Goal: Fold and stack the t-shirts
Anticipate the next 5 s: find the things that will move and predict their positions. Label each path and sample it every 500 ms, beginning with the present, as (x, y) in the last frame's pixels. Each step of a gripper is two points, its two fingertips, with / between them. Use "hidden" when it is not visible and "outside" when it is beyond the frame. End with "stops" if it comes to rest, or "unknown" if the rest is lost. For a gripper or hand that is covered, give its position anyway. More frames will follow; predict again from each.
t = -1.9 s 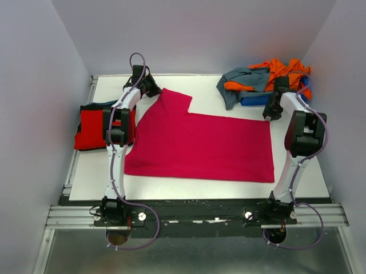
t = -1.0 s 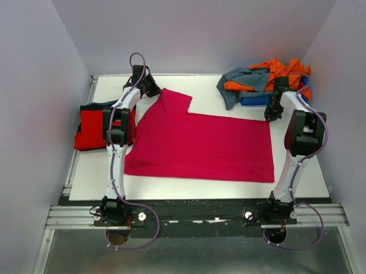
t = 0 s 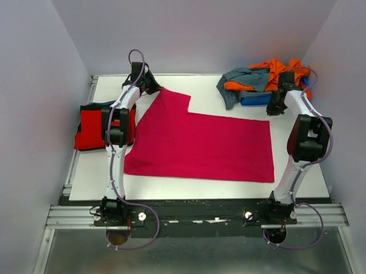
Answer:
robot's left gripper: (161, 88)/(161, 88) (161, 86)/(161, 86) (160, 89)/(160, 89) (160, 88)/(160, 88) (160, 88)/(160, 88) (159, 88)/(159, 88) (159, 89)/(159, 89) (159, 89)/(159, 89) (156, 89)/(156, 89) (148, 85)/(148, 85) (150, 83)/(150, 83)
robot's right gripper: (269, 114)/(270, 115) (269, 112)/(278, 114) (265, 112)/(281, 117) (265, 115)/(280, 119) (264, 119)/(277, 123) (264, 119)/(274, 123) (265, 120)/(272, 122) (265, 120)/(270, 121) (264, 121)/(270, 123) (262, 122)/(268, 125) (256, 109)/(262, 113)

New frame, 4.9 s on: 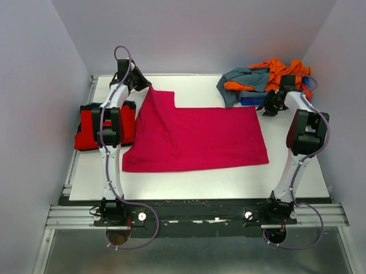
robot's left gripper: (150, 84)/(150, 84) (150, 84)/(150, 84) (153, 84)/(153, 84) (153, 83)/(153, 83) (152, 83)/(152, 83) (155, 84)/(155, 84) (152, 82)/(152, 82) (149, 87)/(149, 87) (153, 91)/(153, 91) (156, 90)/(156, 90) (150, 99)/(150, 99)
robot's right gripper: (257, 110)/(263, 114) (254, 108)/(259, 112) (254, 109)/(257, 112) (251, 107)/(254, 110) (252, 108)/(252, 108) (255, 106)/(255, 106) (260, 103)/(260, 103) (262, 102)/(262, 102) (261, 105)/(261, 105) (262, 108)/(262, 108) (264, 111)/(264, 111)

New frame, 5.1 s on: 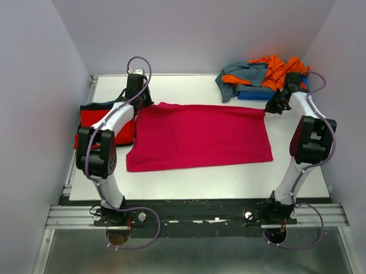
crimson t-shirt: (198, 136) (198, 138) (198, 140) (199, 142) stops
robot's left gripper: (150, 101)/(150, 101) (145, 100)/(145, 100) (143, 109)/(143, 109) (144, 119)/(144, 119) (142, 127)/(142, 127) (145, 145)/(145, 145) (146, 147)/(147, 146) (141, 138)/(146, 136) (142, 120)/(143, 120) (142, 129)/(142, 129) (141, 129)/(141, 129)
robot's right gripper: (265, 111)/(265, 111) (266, 116)/(266, 116) (268, 116)/(268, 116) (269, 120)/(269, 120) (269, 123)/(269, 123) (267, 130)/(269, 133) (265, 115)/(271, 121) (213, 124)/(218, 126) (171, 121)/(176, 122) (161, 125)/(167, 126) (162, 130)/(163, 130)

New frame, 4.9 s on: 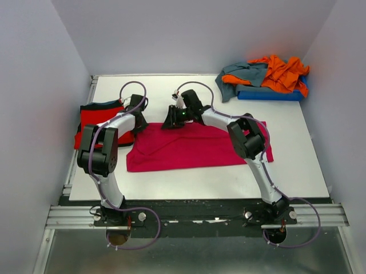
robot's left gripper: (141, 129)/(141, 129) (141, 129)/(141, 129) (141, 129)/(141, 129) (141, 128)/(141, 128) (143, 124)/(143, 124) (146, 131)/(146, 131) (147, 130)/(147, 130) (147, 131)/(147, 131) (149, 124)/(149, 124) (146, 131)/(146, 131) (144, 134)/(144, 134)
robot's right gripper: (161, 129)/(164, 130) (168, 136)/(168, 136) (180, 152)/(181, 152) (173, 140)/(179, 140) (155, 136)/(160, 136) (152, 143)/(156, 144) (163, 161)/(166, 162) (165, 156)/(168, 156) (154, 156)/(156, 156) (157, 171)/(160, 170) (181, 152)/(181, 152)

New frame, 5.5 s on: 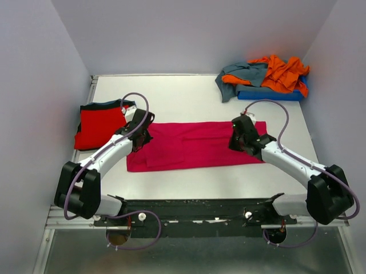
crimson t-shirt: (199, 145) (199, 145) (197, 142) (197, 148) (197, 151) (197, 151) (197, 151) (197, 148) (192, 136) stops
robot's left gripper: (145, 139)/(145, 139) (150, 142)/(150, 142) (159, 128)/(159, 128) (184, 104)/(184, 104) (191, 99)/(191, 99) (182, 94)/(182, 94) (172, 112)/(172, 112) (168, 110)/(168, 110) (171, 98)/(171, 98) (163, 100)/(165, 99) (170, 140)/(176, 139)
robot's right gripper: (230, 144)/(230, 144) (242, 156)/(242, 156) (232, 159)/(232, 159) (186, 177)/(186, 177) (208, 149)/(208, 149) (206, 117)/(206, 117) (203, 104)/(203, 104) (206, 106)/(206, 106) (210, 96)/(210, 96) (210, 91)/(210, 91) (212, 140)/(212, 140)

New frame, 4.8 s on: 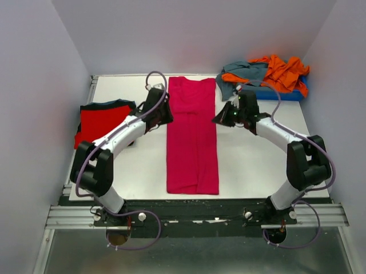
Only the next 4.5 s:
robot's left gripper: (168, 119)/(172, 118) (171, 156)/(179, 156) (163, 159)/(171, 158) (177, 175)/(187, 178) (184, 182)/(191, 187) (184, 184)/(184, 184) (182, 187)/(182, 187) (176, 183)/(183, 189) (175, 184)/(181, 189) (177, 183)/(179, 185)
robot's right gripper: (212, 121)/(212, 121) (208, 149)/(208, 149) (198, 162)/(200, 162) (202, 145)/(202, 145) (199, 150)/(199, 150) stops

